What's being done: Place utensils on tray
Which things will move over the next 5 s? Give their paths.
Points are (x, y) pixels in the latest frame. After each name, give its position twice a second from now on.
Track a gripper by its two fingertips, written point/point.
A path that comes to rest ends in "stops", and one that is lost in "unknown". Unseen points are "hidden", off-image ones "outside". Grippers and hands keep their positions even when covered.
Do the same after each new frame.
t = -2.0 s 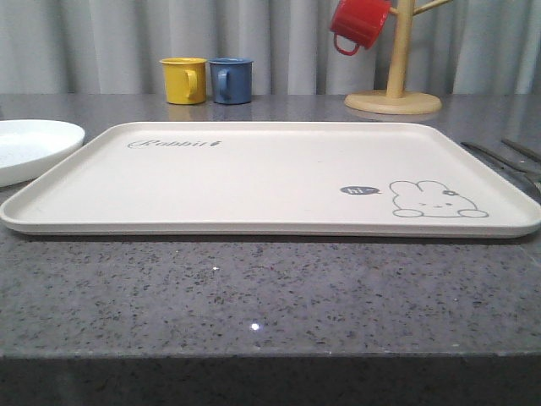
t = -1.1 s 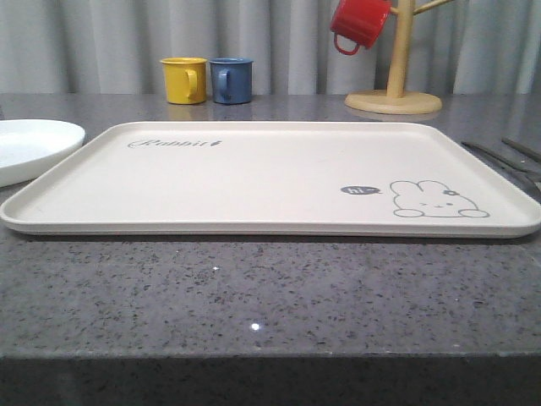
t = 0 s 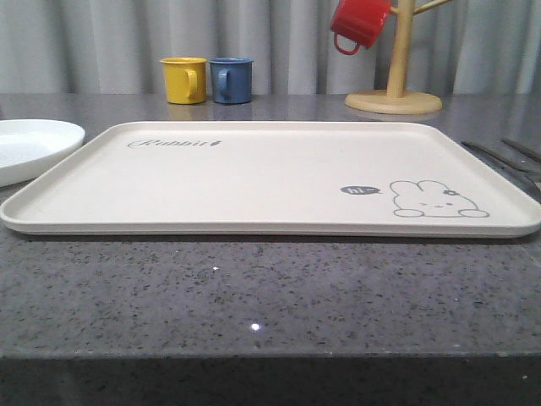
white plate: (34, 151) (34, 151) (34, 151) (34, 151) (35, 146) (36, 142) (37, 137) (111, 121) (154, 134) (178, 166) (183, 173)
left gripper: outside outside outside outside outside outside outside (68, 91)/(51, 101) (83, 81)/(55, 92) (108, 63)/(63, 77) outside

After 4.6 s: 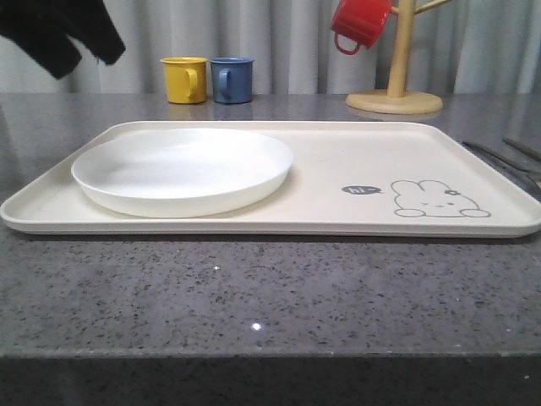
metal fork: (510, 164) (510, 164) (510, 164) (510, 164) (510, 164) (510, 164) (509, 156) (504, 113) (386, 131) (352, 162) (330, 181)
right gripper: outside outside outside outside outside (502, 174)/(536, 172) (509, 171)/(525, 172) (508, 127)/(523, 128) (370, 129)/(384, 131) (330, 154)/(352, 158) (340, 137)/(368, 139)

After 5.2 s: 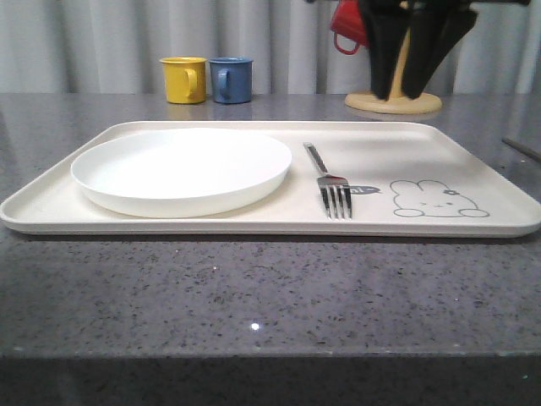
pair of metal chopsticks: (523, 150) (523, 150) (523, 150) (523, 150) (517, 151) (433, 154) (385, 171) (376, 182) stops
right gripper: (382, 98)/(411, 97) (534, 66)/(539, 68) outside outside outside (397, 163)/(416, 167) (382, 177)/(407, 183) (442, 120)/(472, 125) outside outside outside

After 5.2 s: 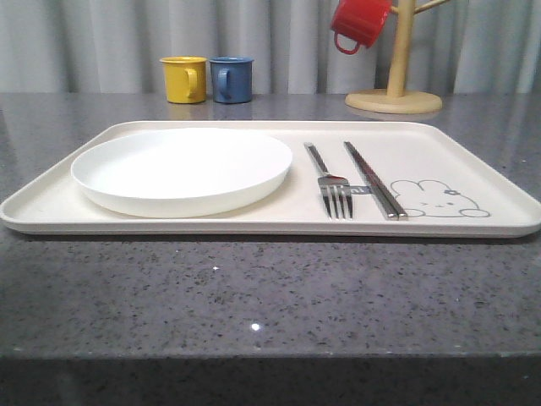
metal spoon: hidden (519, 86) (477, 128) (444, 163) (438, 176) (434, 183) stops
right gripper: outside outside (432, 152)/(447, 156) (436, 132)/(455, 134) (444, 96)/(467, 97) (449, 75)/(475, 75) outside outside outside outside outside

